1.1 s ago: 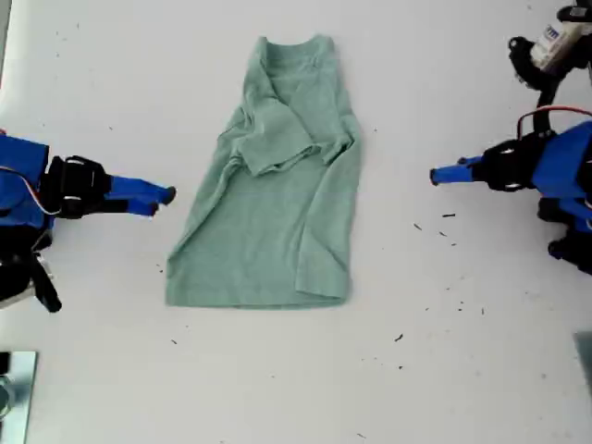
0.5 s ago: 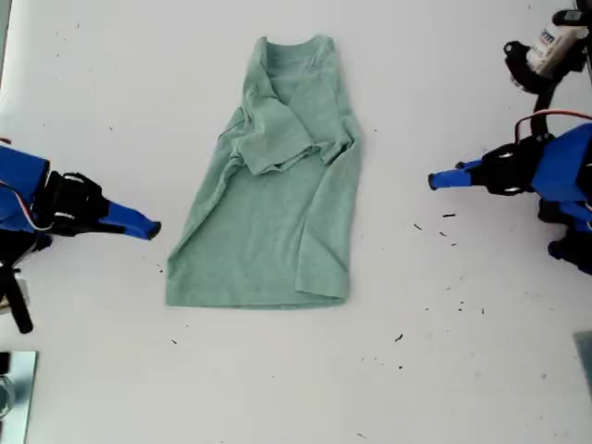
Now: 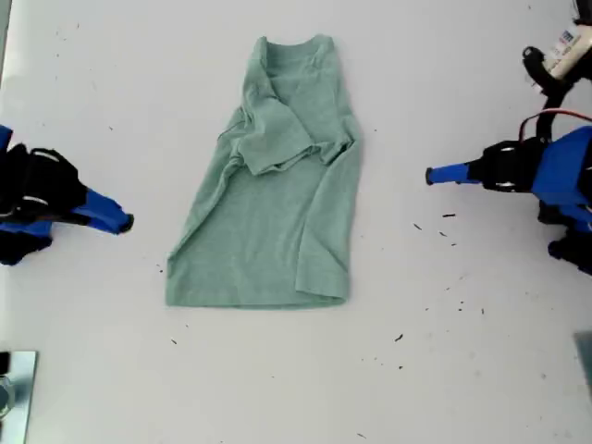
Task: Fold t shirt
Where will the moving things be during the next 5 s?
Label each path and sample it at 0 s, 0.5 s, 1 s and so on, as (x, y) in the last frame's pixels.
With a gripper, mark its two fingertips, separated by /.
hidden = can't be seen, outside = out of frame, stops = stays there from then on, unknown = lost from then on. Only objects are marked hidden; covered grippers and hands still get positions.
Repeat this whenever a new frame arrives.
green t-shirt: (276, 194) (276, 194) (276, 194) (280, 190) (284, 186) (288, 183) stops
robot's left gripper: (133, 230)/(134, 230) (114, 265)/(140, 266) (128, 267)/(157, 270) (163, 267)/(174, 269) (187, 253)/(187, 253) (289, 261)/(294, 263) (241, 233)/(266, 241) (147, 223)/(148, 223) (189, 240)/(215, 244) (226, 266)/(254, 275) (250, 283)/(257, 285)
robot's right gripper: (456, 179)/(437, 177) (454, 183)/(435, 179) (454, 184)/(435, 181) (453, 185)/(435, 182) (453, 186)/(434, 184) (453, 187)/(434, 184) (453, 187)/(434, 186) (456, 193)/(453, 193) (412, 222)/(381, 225) (358, 252)/(324, 262) (340, 270)/(333, 272)

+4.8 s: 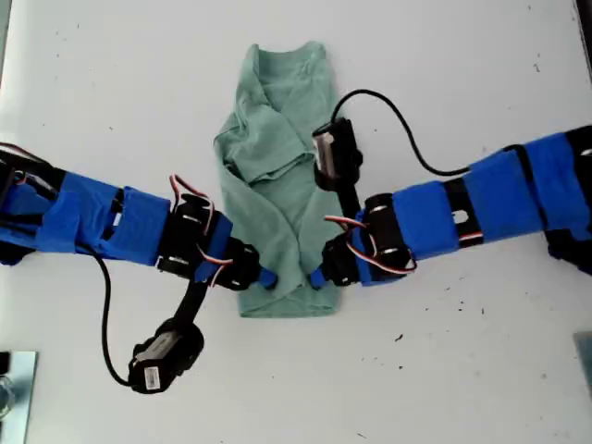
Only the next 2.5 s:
green t-shirt: (286, 183) (281, 177) (276, 172) (272, 160) (272, 141) (272, 139)
robot's left gripper: (241, 275)/(267, 284) (252, 305)/(253, 305) (258, 303)/(259, 304) (250, 144)/(251, 144) (161, 42)/(182, 22) (160, 182)/(164, 175)
robot's right gripper: (349, 263)/(320, 272) (343, 270)/(341, 271) (331, 239)/(329, 240) (306, 109)/(305, 109) outside (451, 115)/(434, 110)

